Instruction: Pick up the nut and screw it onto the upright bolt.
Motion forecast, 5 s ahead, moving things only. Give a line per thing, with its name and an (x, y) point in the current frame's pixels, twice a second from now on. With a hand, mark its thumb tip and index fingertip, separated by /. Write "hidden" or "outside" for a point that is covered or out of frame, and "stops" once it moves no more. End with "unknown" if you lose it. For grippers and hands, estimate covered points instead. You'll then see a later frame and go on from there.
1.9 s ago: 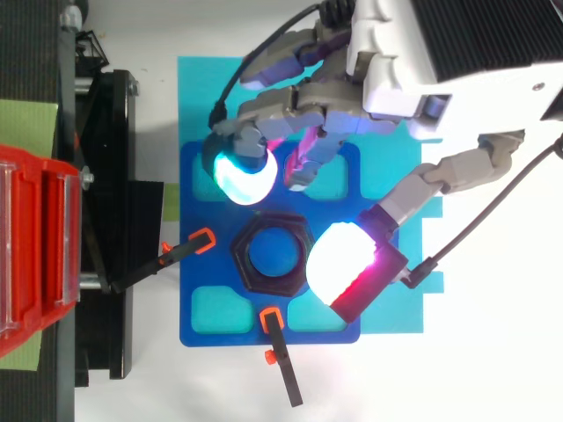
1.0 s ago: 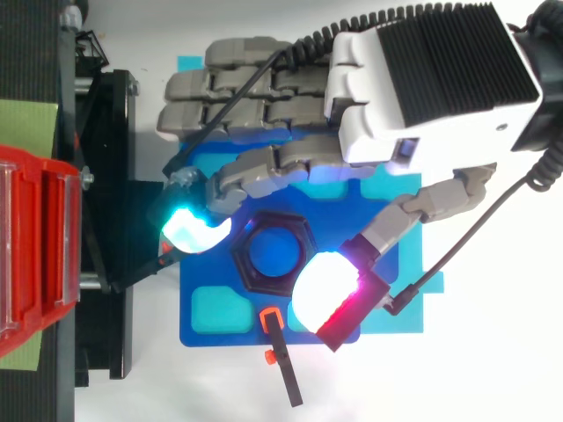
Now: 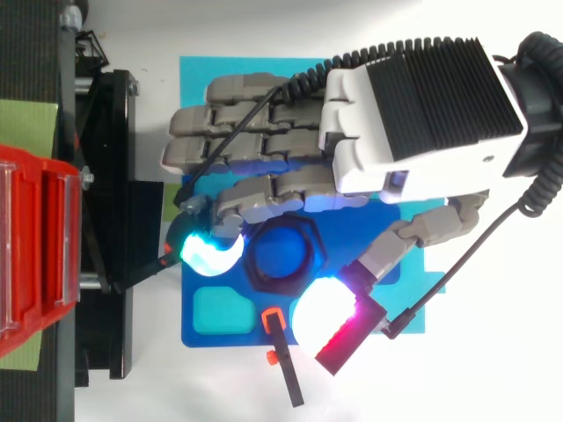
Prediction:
five-fingered robot hand: (313, 337)/(209, 260) (315, 315)/(226, 235) (321, 295)/(242, 213) (325, 272)/(263, 193) (333, 242)/(287, 171) (333, 269)/(252, 196) (330, 309)/(203, 233) (327, 322)/(194, 246) (327, 318)/(203, 243) (327, 313)/(217, 240) (326, 299)/(236, 226)

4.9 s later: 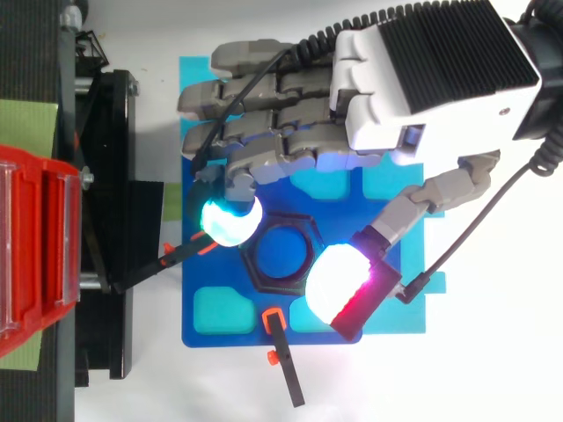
five-fingered robot hand: (325, 304)/(231, 230) (330, 276)/(256, 208) (336, 249)/(281, 186) (341, 234)/(297, 164) (341, 255)/(239, 167) (336, 293)/(211, 200) (334, 304)/(226, 220) (335, 294)/(239, 216) (337, 266)/(274, 193) (336, 260)/(250, 184) (335, 254)/(226, 174)

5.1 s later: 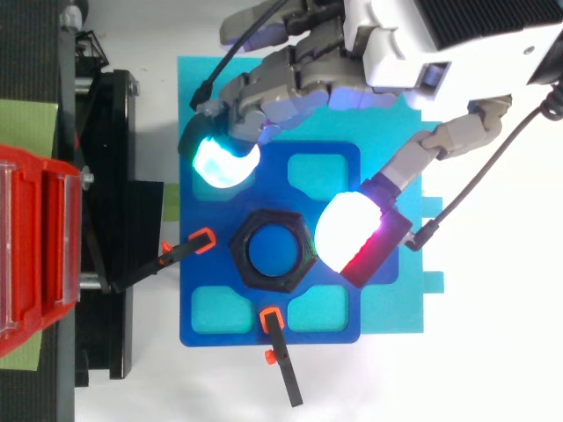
five-fingered robot hand: (335, 253)/(222, 172) (332, 276)/(218, 200) (329, 300)/(215, 228) (325, 323)/(212, 256) (328, 294)/(222, 218) (332, 253)/(256, 183) (336, 239)/(240, 160) (336, 268)/(197, 177) (336, 293)/(198, 205) (338, 316)/(210, 233) (338, 310)/(221, 229)

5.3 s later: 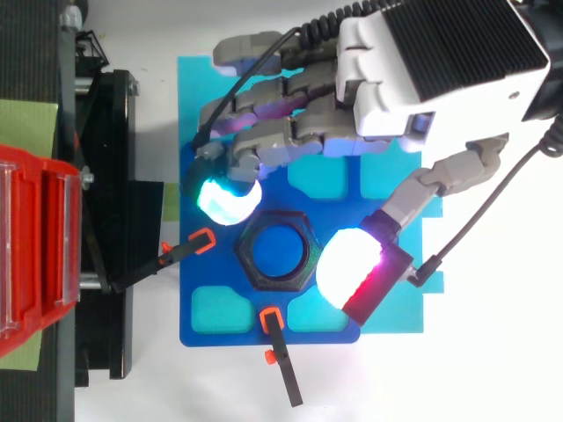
five-fingered robot hand: (337, 289)/(228, 209) (340, 269)/(276, 196) (338, 282)/(250, 210) (336, 296)/(223, 225) (334, 309)/(197, 239) (330, 311)/(202, 242) (327, 312)/(207, 245) (323, 313)/(212, 248) (328, 277)/(243, 214) (333, 242)/(274, 180) (341, 221)/(280, 152)

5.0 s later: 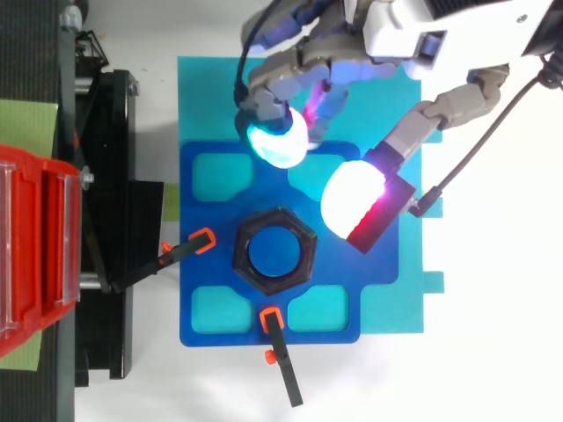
five-fingered robot hand: (341, 221)/(280, 152) (339, 261)/(189, 178) (328, 309)/(192, 249) (323, 303)/(194, 247) (325, 295)/(219, 235) (328, 267)/(246, 207) (331, 250)/(256, 183) (334, 240)/(248, 168) (330, 257)/(199, 190) (326, 285)/(203, 220) (322, 313)/(208, 250)

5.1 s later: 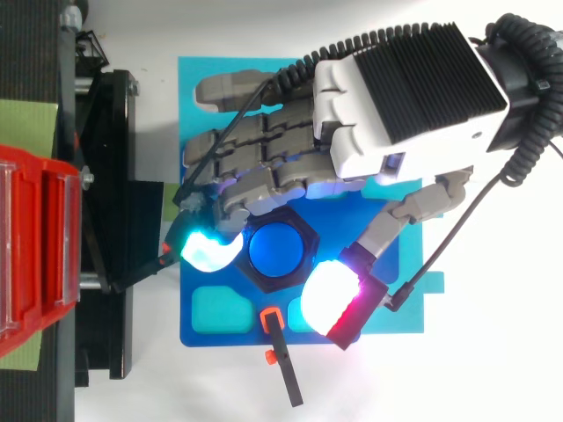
five-fingered robot hand: (321, 318)/(208, 256) (321, 288)/(225, 227) (328, 231)/(284, 175) (333, 223)/(245, 156) (333, 252)/(206, 182) (330, 295)/(211, 232) (330, 297)/(224, 233) (330, 286)/(239, 218) (331, 270)/(256, 203) (336, 247)/(281, 184) (343, 225)/(276, 159)

